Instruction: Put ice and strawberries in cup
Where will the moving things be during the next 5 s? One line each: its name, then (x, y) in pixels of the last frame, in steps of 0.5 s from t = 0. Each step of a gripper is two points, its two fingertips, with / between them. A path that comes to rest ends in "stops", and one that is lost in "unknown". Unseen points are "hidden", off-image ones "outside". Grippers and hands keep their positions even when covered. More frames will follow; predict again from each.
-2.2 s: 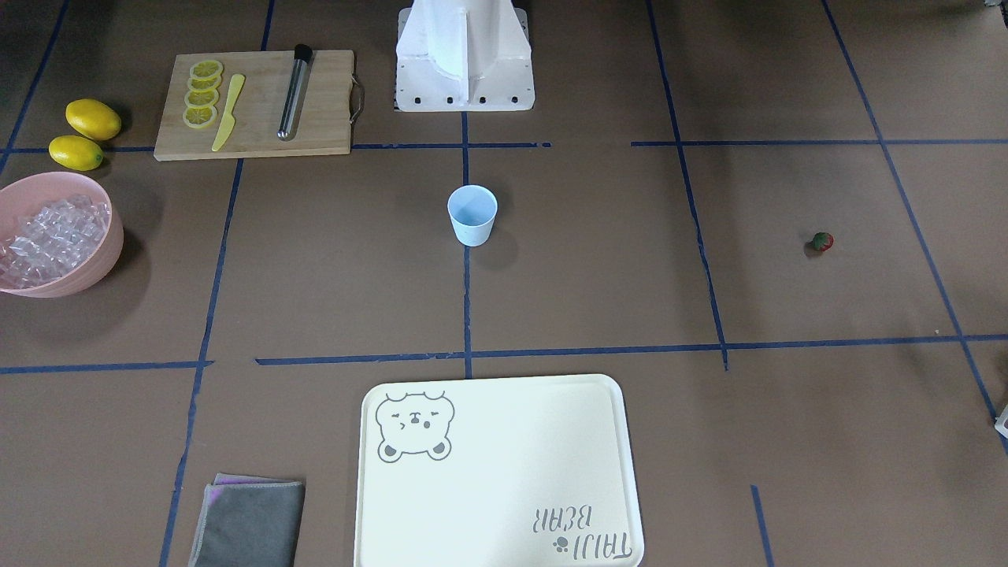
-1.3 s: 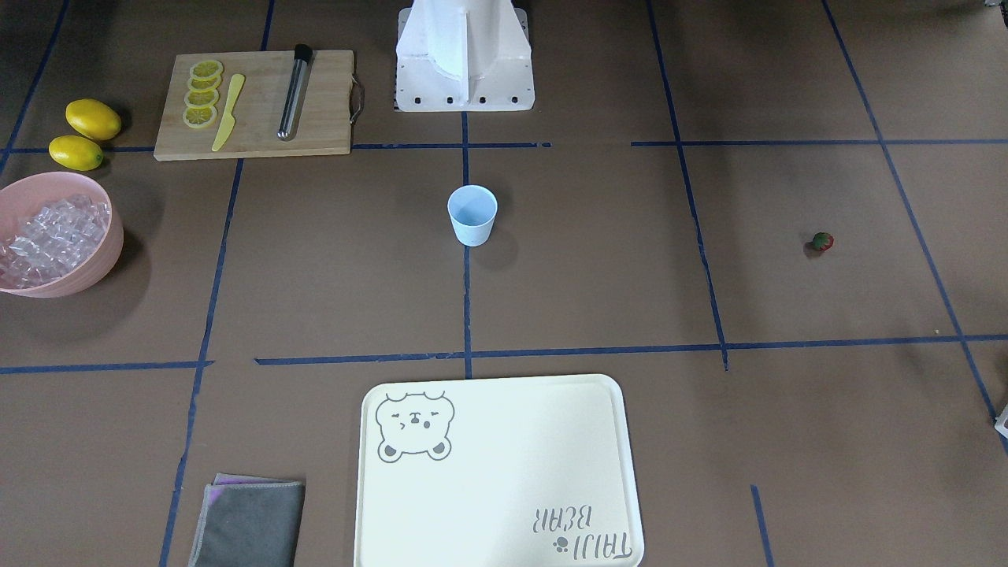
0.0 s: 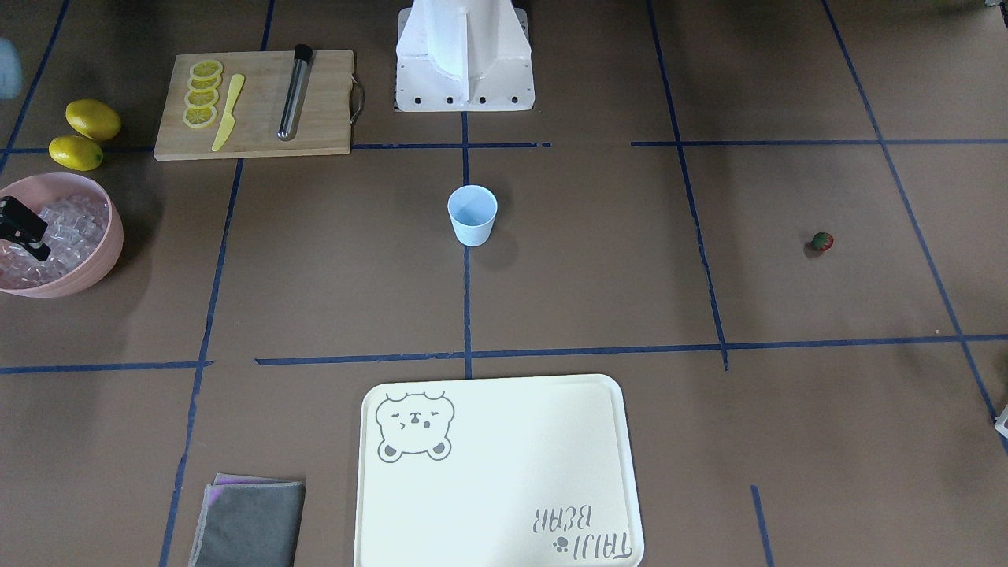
clear ice cube: (19, 247) (19, 247) (19, 247) (19, 247) (19, 247) (19, 247) (28, 247) (93, 247) (158, 246) (286, 232) (451, 209)
robot's right gripper: (48, 258)/outside (44, 248)/outside (41, 246)/outside (47, 246)/outside (49, 248)/(2, 247) (38, 249)/(20, 249) (36, 247)/(17, 247) (54, 248)/(34, 251) (180, 247)/(162, 254) (330, 230)/(313, 236) (461, 213)/(444, 216)

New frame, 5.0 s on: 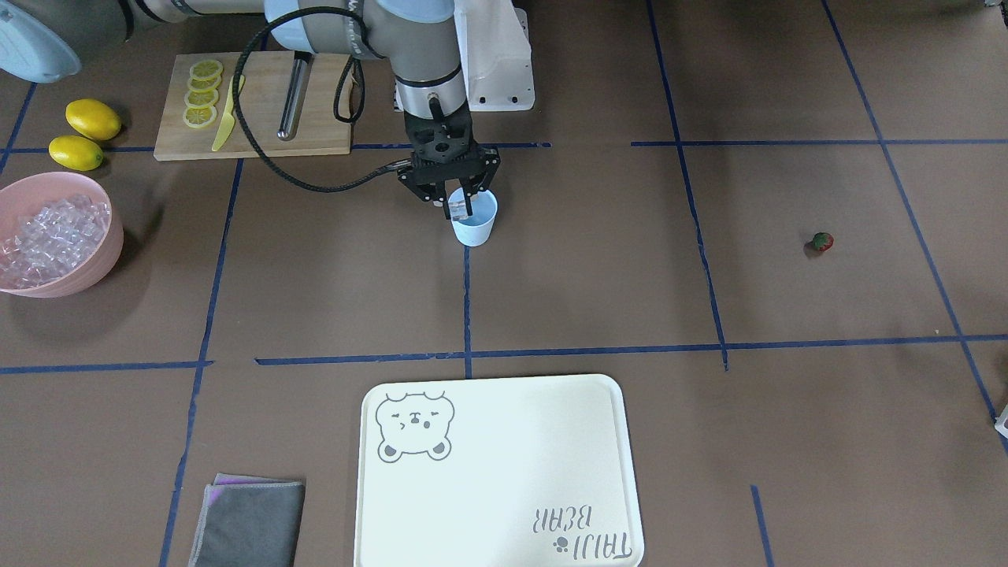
robot's right gripper: (464, 212)/(447, 215) (474, 202)/(458, 204) (476, 199)/(460, 201) (486, 194)/(451, 200) (492, 188)/(436, 198) (423, 226)/(362, 240) (275, 257)/(211, 283) (100, 242)/(33, 271) (48, 229)/outside (71, 227)/(6, 244) (89, 222)/(26, 240)

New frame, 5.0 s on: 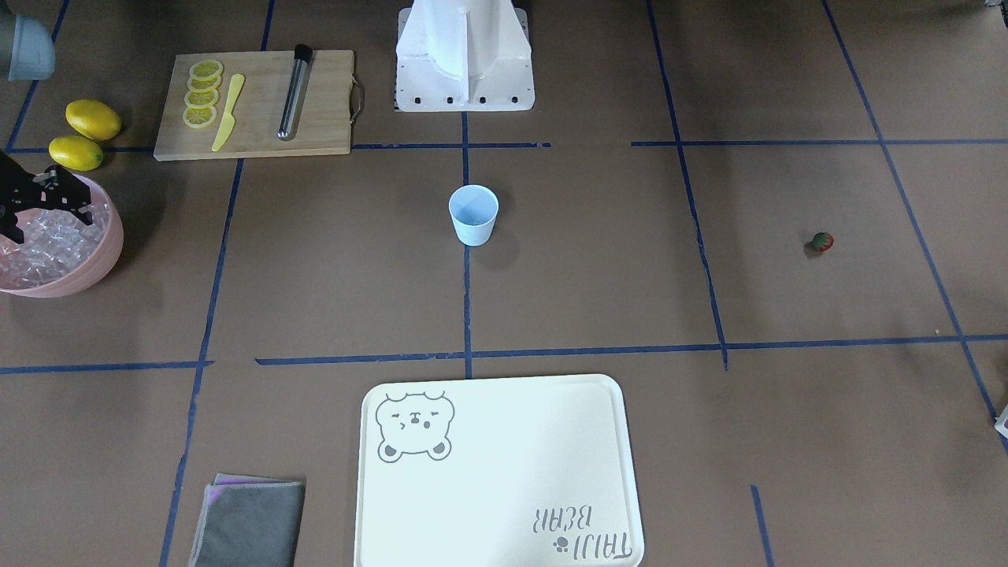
clear ice cube: (61, 233) (61, 233) (61, 233) (61, 233) (61, 233) (61, 233) (115, 232) (191, 230) (281, 219) (375, 204) (470, 190)
robot's right gripper: (90, 222)/(27, 240) (93, 221)/(34, 238) (91, 223)/(37, 239) (90, 226)/(42, 241) (82, 230)/(55, 239) (76, 229)/(55, 236) (76, 227)/(52, 234) (193, 232)/(170, 238) (367, 205)/(346, 208) (471, 191)/(451, 192) (483, 187)/(464, 188)

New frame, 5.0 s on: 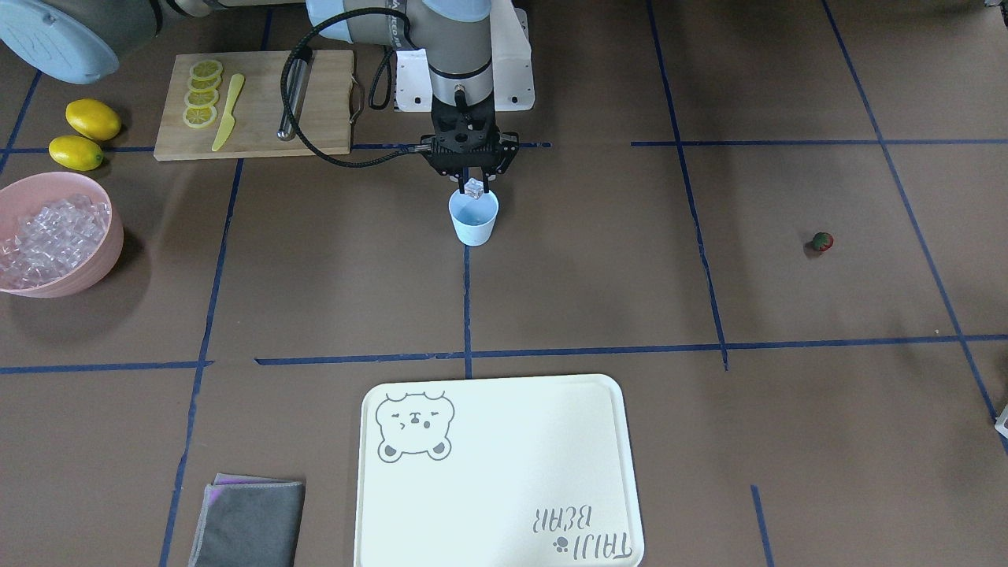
robot's right gripper: (484, 187)/(464, 188) (500, 182)/(446, 185) (432, 192)/(374, 201) (287, 208)/(224, 224) (129, 203)/(63, 224) (74, 202)/(5, 219) (68, 222)/(6, 238) (63, 222)/(6, 235) (68, 217)/(15, 230) (73, 215)/(27, 227) (63, 219)/(42, 224)

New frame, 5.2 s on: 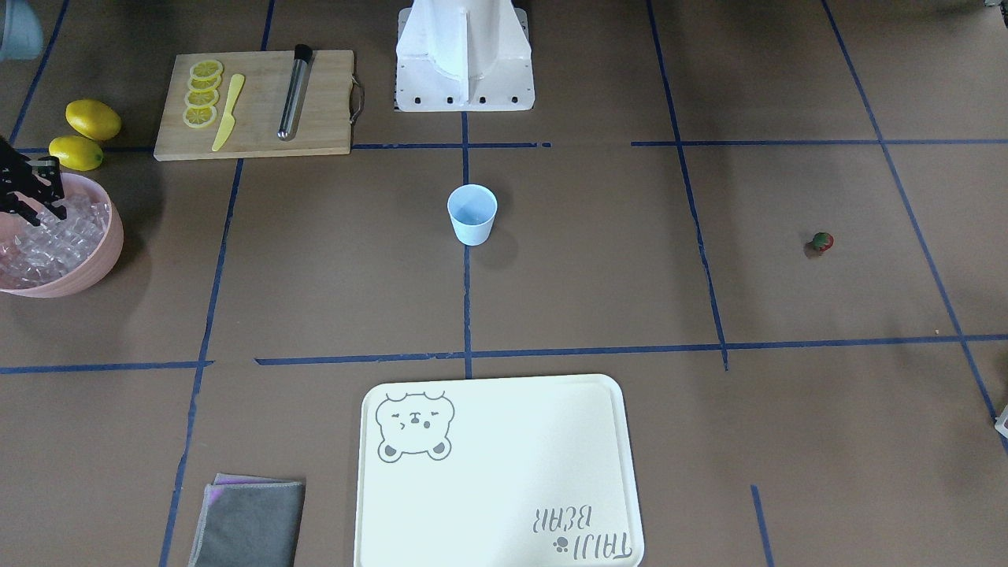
clear ice cube: (49, 219) (95, 231) (167, 236) (294, 226) (421, 216) (459, 206) (475, 198) (474, 209) stops
robot's right gripper: (64, 217)/(42, 223) (82, 221)/(59, 228) (198, 238)/(175, 244) (347, 215)/(326, 221) (460, 214)/(439, 217) (492, 197)/(473, 200) (484, 197)/(464, 200) (492, 194)/(454, 199) (458, 203)/(399, 211) (271, 256)/(199, 273) (13, 258)/outside

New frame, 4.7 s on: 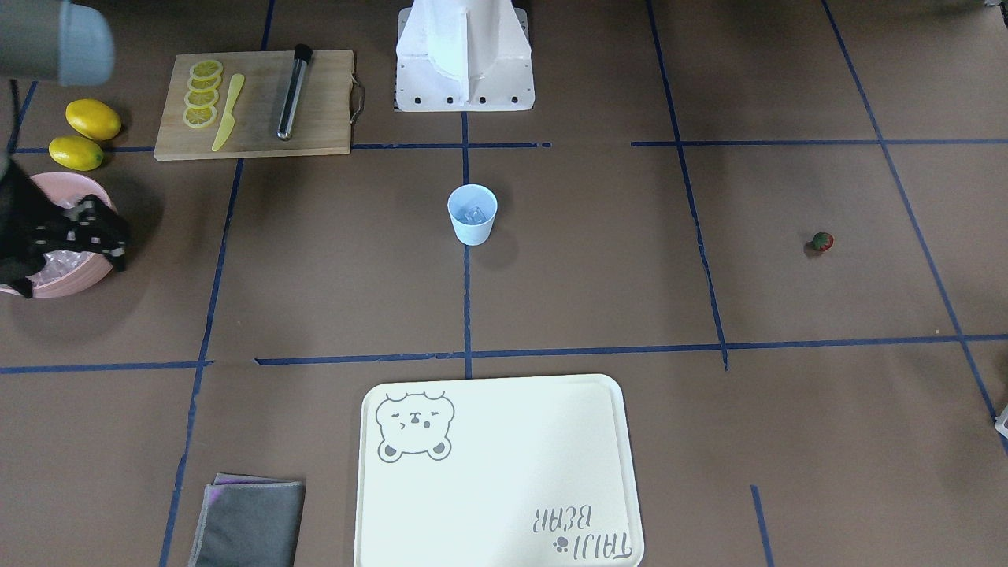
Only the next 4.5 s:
robot's left gripper: outside outside outside outside (979, 219)/(922, 209) (910, 244)/(857, 238) (868, 255)/(820, 250) (857, 254)/(809, 249) (850, 251)/(803, 246) (846, 238)/(807, 233)
robot's right gripper: (147, 269)/(67, 293) outside outside outside stops

